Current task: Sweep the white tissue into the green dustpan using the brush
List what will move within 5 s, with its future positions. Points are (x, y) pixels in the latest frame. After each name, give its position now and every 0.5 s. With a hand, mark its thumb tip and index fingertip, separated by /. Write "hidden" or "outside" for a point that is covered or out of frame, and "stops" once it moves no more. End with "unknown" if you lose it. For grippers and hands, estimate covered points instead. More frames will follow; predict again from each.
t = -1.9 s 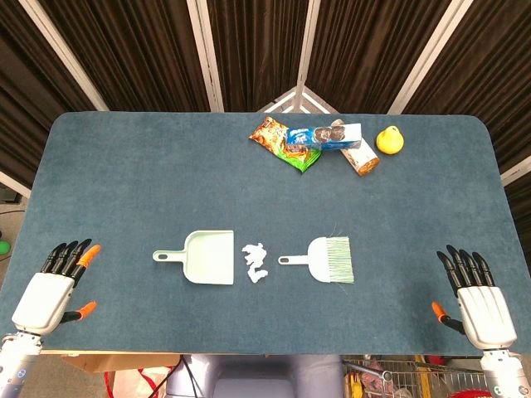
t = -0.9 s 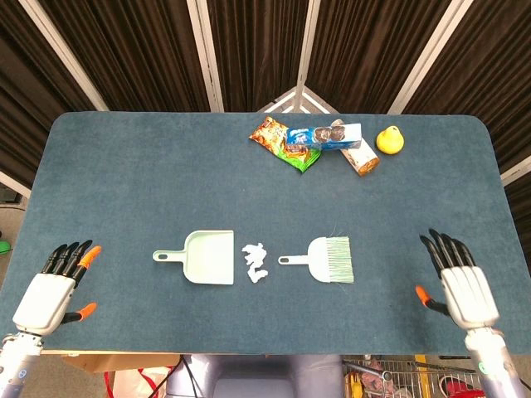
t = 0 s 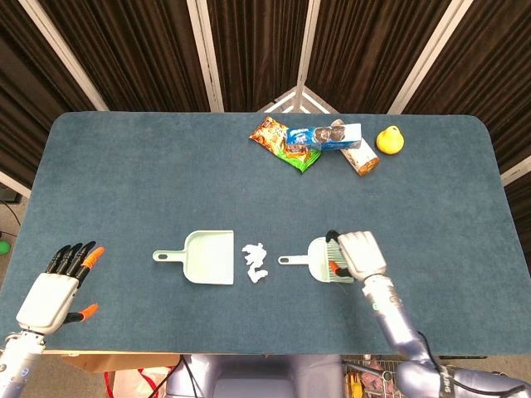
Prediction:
pale green hand brush: (324, 260) (324, 260) (324, 260) (324, 260) (324, 260) (323, 261) (319, 258) (316, 247) (320, 237) (323, 234) (324, 233)
left robot hand: (98, 305)/(104, 248) (98, 304)/(104, 247) (100, 304)/(106, 247) (102, 303)/(109, 247) (103, 303)/(110, 247) (103, 304)/(110, 247) (103, 305)/(110, 248) (106, 304)/(115, 247) (121, 289)/(131, 239) (145, 260)/(150, 237) (168, 263)/(172, 243)
right robot hand: (330, 262)/(328, 240) (310, 267)/(308, 246) (305, 269)/(304, 251) (300, 267)/(300, 251) (296, 267)/(295, 252) (297, 266)/(297, 254) (298, 260)/(298, 249) (300, 243)/(302, 232) (308, 232)/(310, 218) (314, 230)/(317, 216) (319, 228)/(321, 215)

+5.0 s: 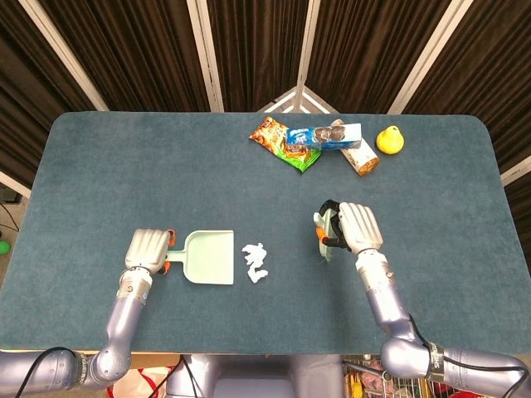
pale green dustpan: (202, 257) (202, 257) (209, 259) (218, 261) (226, 264) (233, 266) (234, 267) (230, 266) (230, 268) (234, 269) (239, 269)
pale green hand brush: (324, 233) (325, 234) (322, 237) (315, 246) (299, 259) (273, 265) (251, 263) (291, 243) (299, 262) (275, 277) (255, 278)
crumpled white tissue: (256, 262) (256, 262) (256, 262) (258, 263) (261, 264) (259, 269) (229, 272) (227, 275) (228, 277) (231, 278) (234, 277)
left robot hand: (168, 263)/(172, 243) (168, 262)/(172, 246) (177, 263)/(181, 247) (186, 264)/(190, 249) (194, 266)/(199, 251) (201, 269)/(206, 254) (202, 270)/(207, 254) (198, 269)/(203, 253) (200, 271)/(204, 255) (203, 272)/(208, 256) (208, 273)/(213, 257)
right robot hand: (319, 228)/(321, 215) (319, 230)/(322, 216) (317, 232)/(320, 218) (309, 242)/(312, 227) (291, 255)/(293, 240) (264, 261)/(265, 246) (247, 256)/(249, 239) (284, 239)/(287, 223) (289, 257)/(292, 243) (264, 268)/(267, 255) (250, 267)/(255, 253)

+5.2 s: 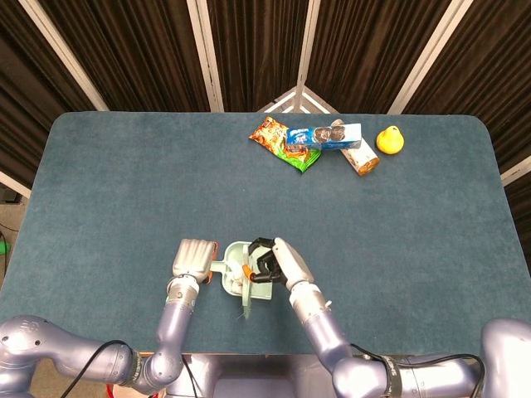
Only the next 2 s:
pale green hand brush: (246, 278) (265, 253) (290, 245) (348, 228) (378, 235)
left robot hand: (210, 273)/(215, 257) (207, 276)/(212, 242) (199, 268)/(205, 226) (165, 273)/(170, 219) (138, 288)/(141, 229)
right robot hand: (245, 267)/(250, 252) (265, 244)/(269, 230) (289, 236)/(294, 221) (345, 223)/(348, 211) (368, 235)/(368, 222)

